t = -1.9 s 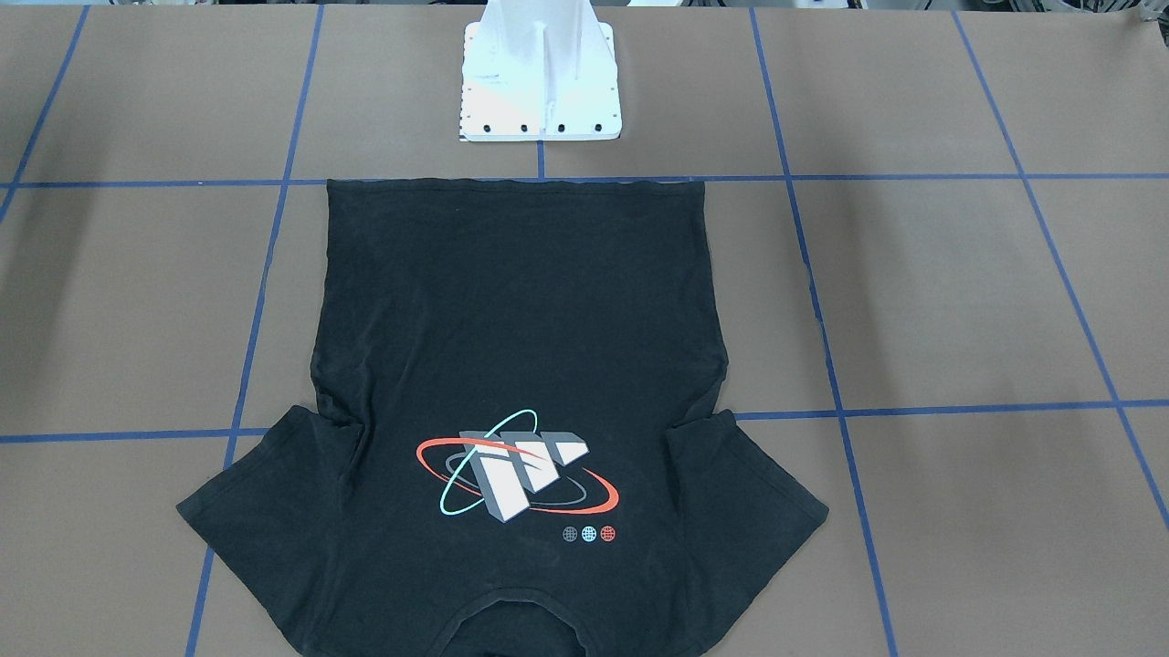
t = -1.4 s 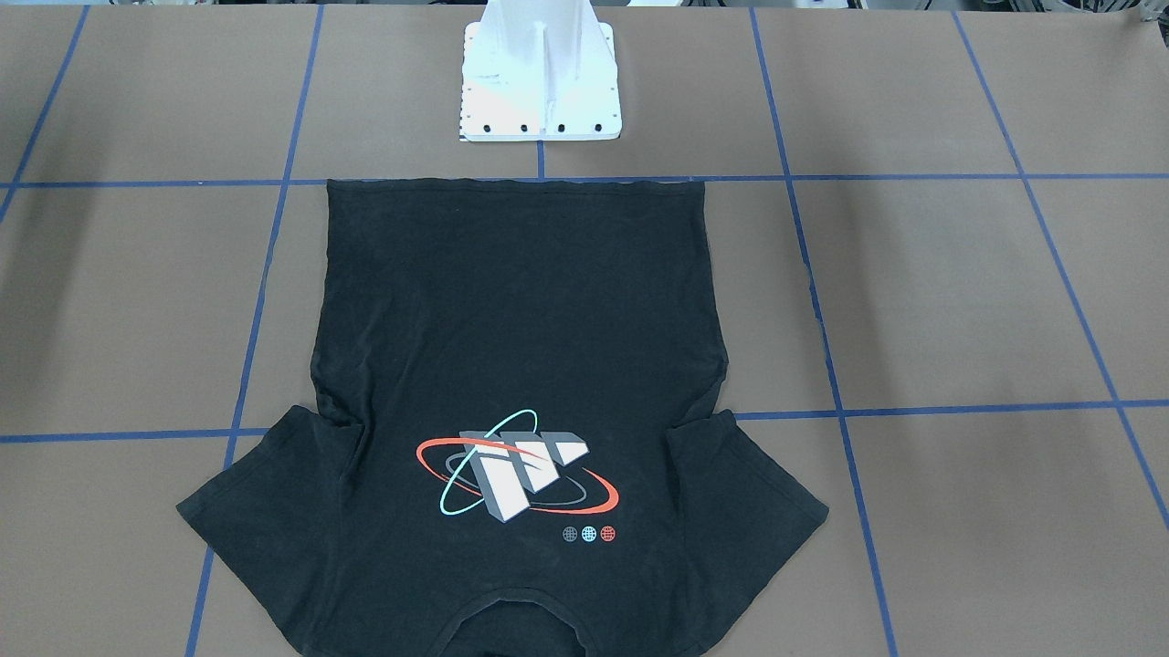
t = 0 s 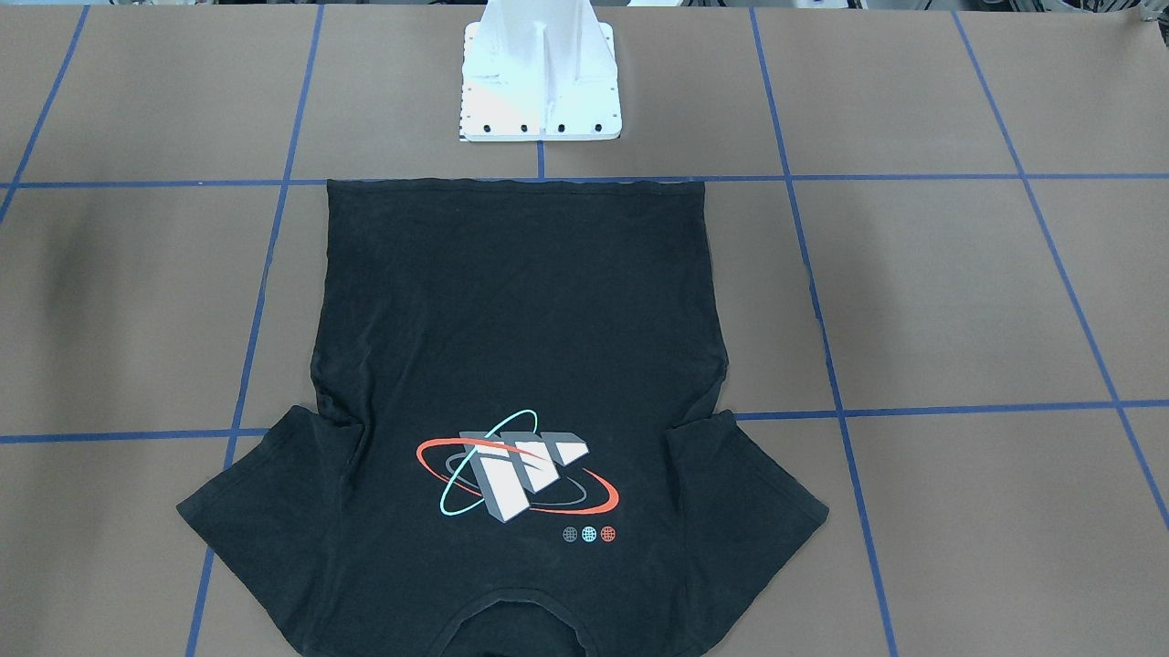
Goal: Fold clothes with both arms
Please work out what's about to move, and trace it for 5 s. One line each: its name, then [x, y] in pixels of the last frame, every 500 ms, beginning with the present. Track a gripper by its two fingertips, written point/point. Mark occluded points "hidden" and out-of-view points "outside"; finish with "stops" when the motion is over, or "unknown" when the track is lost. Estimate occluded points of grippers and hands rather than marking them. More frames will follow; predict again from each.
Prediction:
robot's left gripper: outside outside/[1159, 385] outside/[1129, 408] outside/[1122, 420] stops
robot's right gripper: outside [35, 405]/outside [134, 453]/[47, 485] [188, 505]/[113, 536] [222, 506]/[148, 538] [217, 501]/[147, 530] [222, 502]/[168, 524] [224, 499]/[174, 519] [226, 492]/[176, 512] [221, 491]/[174, 509] [212, 497]/[192, 505]

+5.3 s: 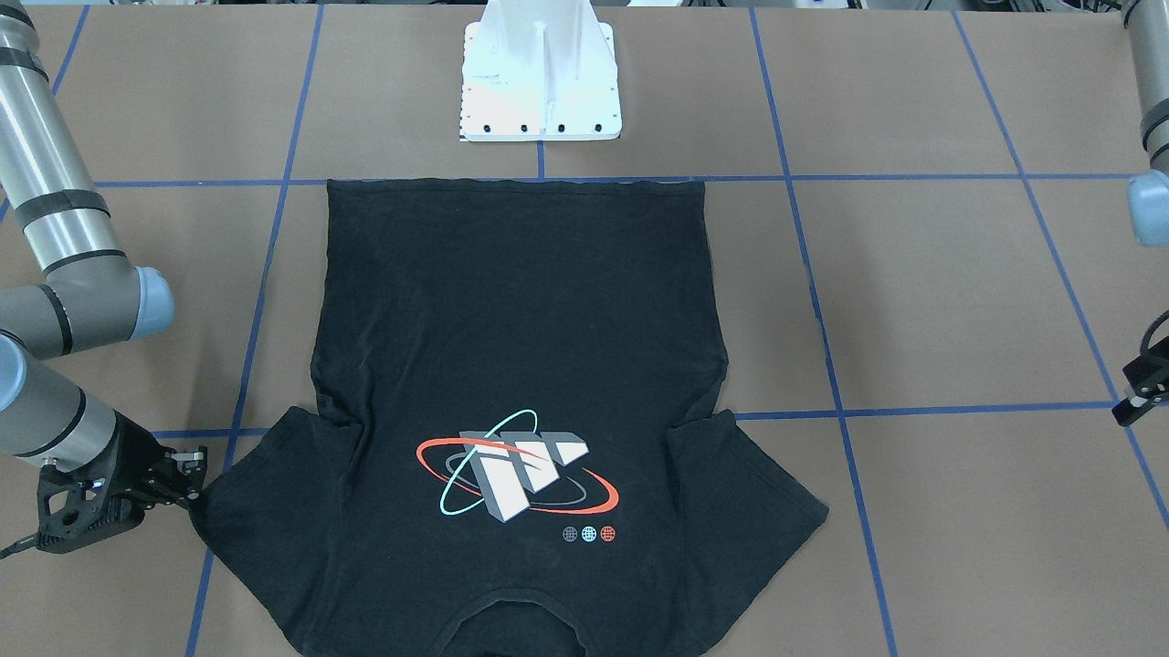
robot's left gripper: outside/[1120, 421] outside/[1120, 421] outside/[1120, 420] outside/[1120, 419] outside/[1120, 418] outside/[1120, 419] [1156, 449]/[1079, 426] [1011, 496]/[941, 479] [889, 505]/[826, 494] [855, 516]/[801, 508] [846, 516]/[798, 509]
robot's right gripper: [203, 502]/[202, 503] [202, 501]/[201, 502] [279, 496]/[278, 497] [386, 515]/[384, 515] [427, 532]/[425, 532] [438, 531]/[422, 536] [479, 517]/[409, 534] [475, 470]/[400, 490] [463, 453]/[390, 475] [454, 459]/[380, 480] [448, 464]/[373, 484]

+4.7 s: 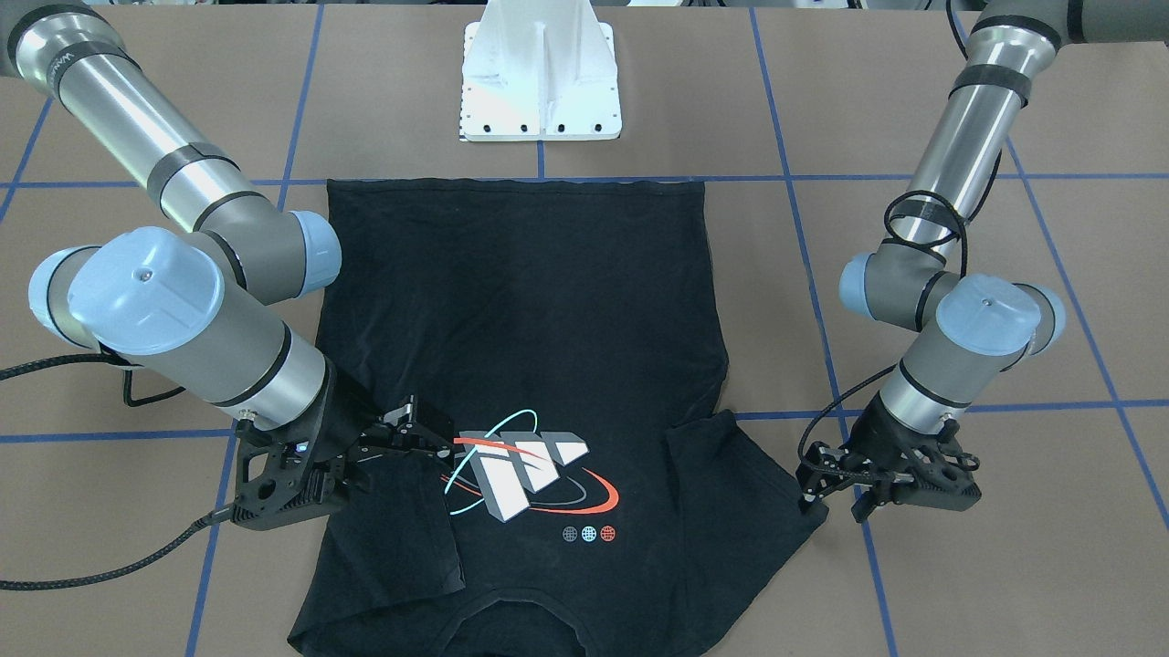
robot's left gripper: [853, 518]/[803, 511] [840, 513]/[793, 507] [836, 512]/[796, 507] [834, 513]/[800, 509] [831, 513]/[801, 510] [831, 513]/[802, 509] [826, 512]/[798, 508] [816, 511]/[804, 509] [805, 512]/[804, 512] [771, 503]/[770, 503] [699, 497]/[699, 497]

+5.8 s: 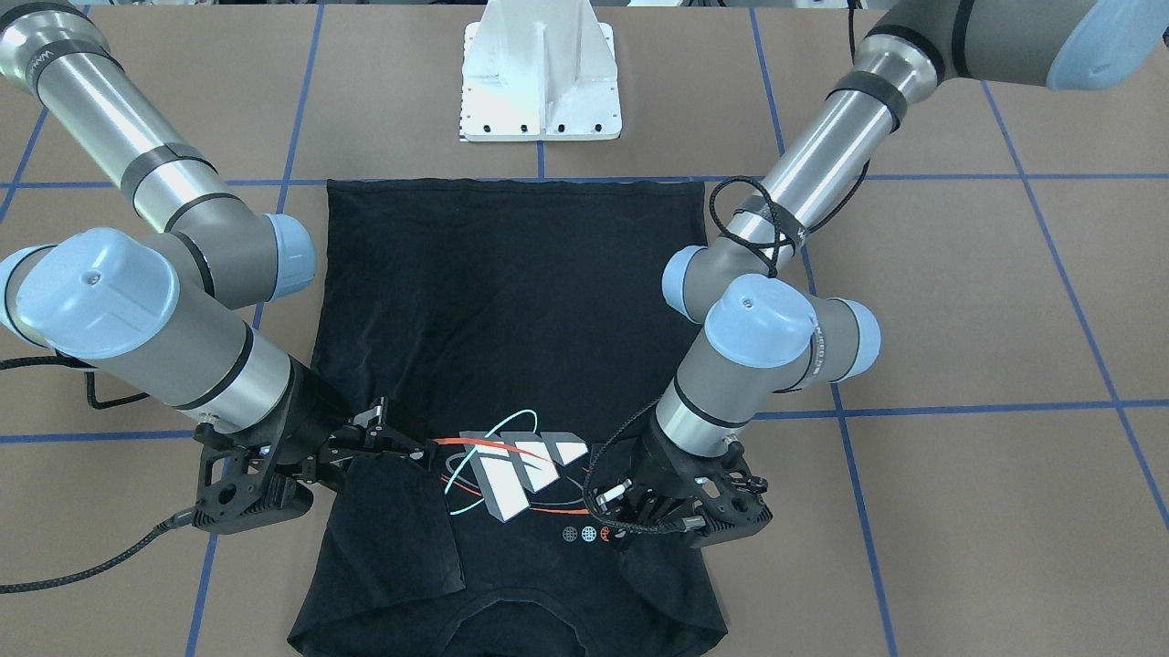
robot's left gripper: [619, 546]/[618, 546] [600, 538]/[600, 538] [600, 530]/[568, 534] [631, 468]/[568, 466] [716, 361]/[661, 357] [792, 274]/[742, 269] [806, 258]/[757, 252] [804, 255]/[754, 249] stops
robot's right gripper: [425, 464]/[352, 483] [424, 465]/[350, 484] [422, 465]/[348, 485] [415, 438]/[345, 456] [377, 384]/[316, 391] [327, 307]/[273, 314] [336, 245]/[285, 250] [351, 203]/[300, 209] [362, 188]/[314, 194] stops

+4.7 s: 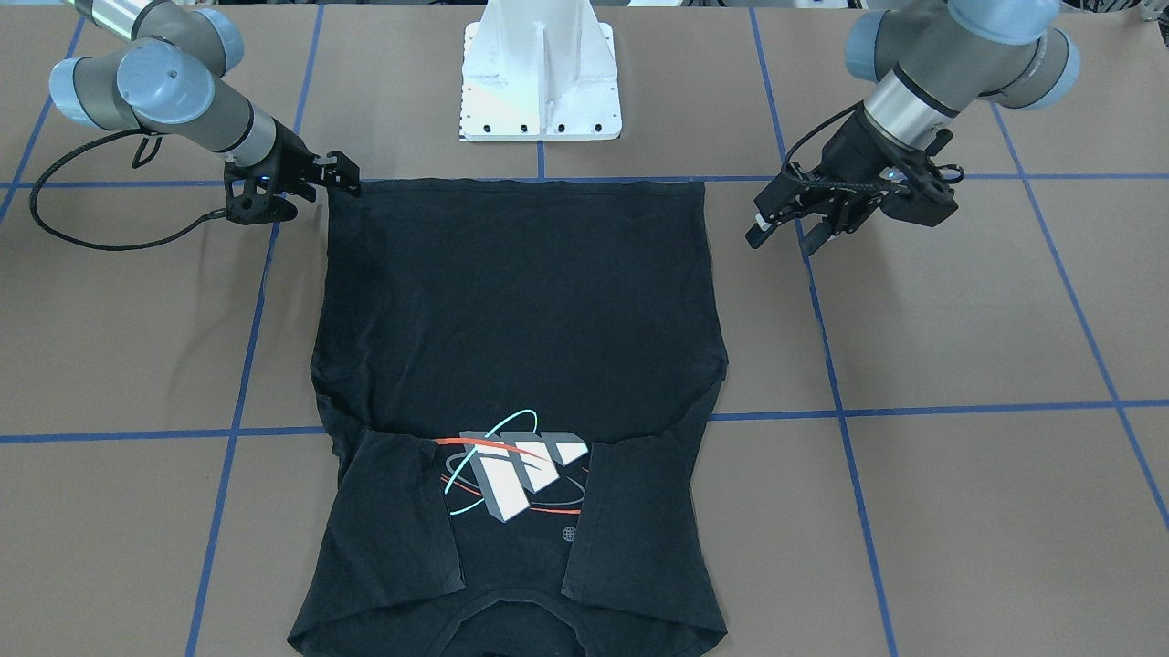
robot's left gripper: [800, 254]/[751, 246] [800, 253]/[750, 245] [800, 252]/[750, 245] [799, 252]/[749, 244] [794, 249]/[744, 240] [749, 229]/[699, 221] [726, 210]/[677, 205] [721, 202]/[673, 199] [716, 194]/[668, 193] [707, 188]/[664, 188] [706, 187]/[664, 187]
robot's right gripper: [358, 192]/[317, 197] [360, 191]/[321, 196] [358, 190]/[324, 194] [343, 192]/[341, 192] [346, 186]/[344, 186] [343, 186]/[342, 186] [335, 179]/[334, 179] [338, 178]/[336, 179] stops

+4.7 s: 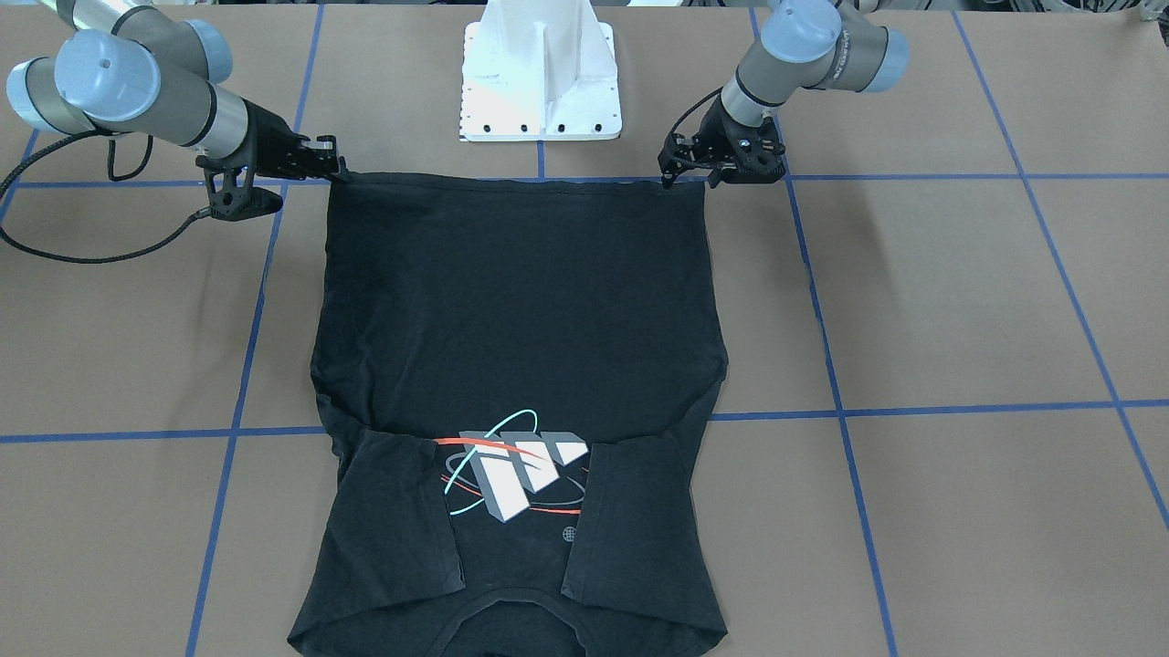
black printed t-shirt: [515, 416] [515, 416] [515, 416] [515, 416] [515, 416] [515, 416] [515, 416] [515, 415] [515, 412] [509, 385] [497, 328]
robot's left gripper: [706, 187]/[664, 187] [707, 187]/[664, 187] [703, 183]/[661, 184] [701, 180]/[659, 181] [703, 181]/[661, 182] [701, 182]/[663, 184] [687, 184]/[667, 185] [674, 182]/[673, 182] [672, 178]/[672, 178] [677, 135]/[677, 135] [676, 81]/[676, 81]
robot's right gripper: [346, 177]/[345, 178] [347, 177]/[345, 177] [348, 176]/[346, 177] [348, 176]/[346, 176] [348, 176]/[346, 176] [347, 176]/[345, 177] [346, 177]/[344, 177] [346, 177]/[344, 177] [345, 175]/[344, 175] [338, 132]/[336, 133] [291, 74]/[290, 74]

